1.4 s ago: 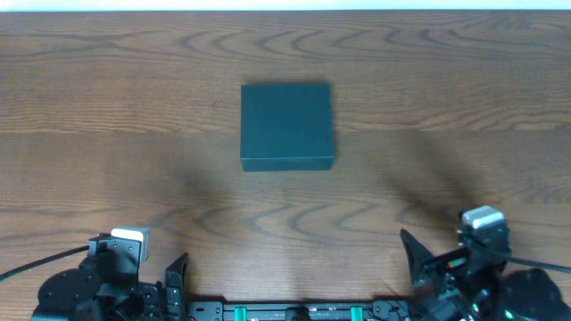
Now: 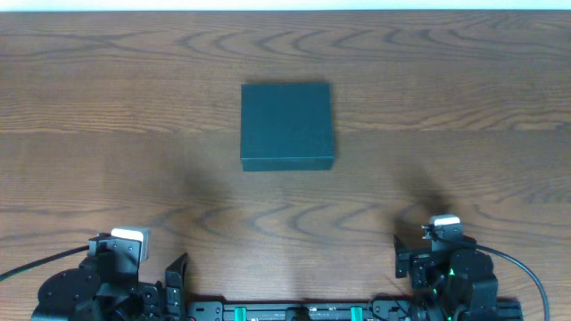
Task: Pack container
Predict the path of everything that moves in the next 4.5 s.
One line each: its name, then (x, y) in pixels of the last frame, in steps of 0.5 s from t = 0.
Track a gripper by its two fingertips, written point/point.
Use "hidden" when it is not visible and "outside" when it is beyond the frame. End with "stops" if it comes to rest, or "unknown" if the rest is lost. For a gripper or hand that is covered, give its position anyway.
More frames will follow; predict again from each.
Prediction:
robot's left gripper: (129, 248)/(184, 256) (129, 248)/(184, 256) (127, 248)/(183, 256) (136, 229)/(187, 235) (155, 236)/(200, 240) (152, 240)/(197, 244) stops

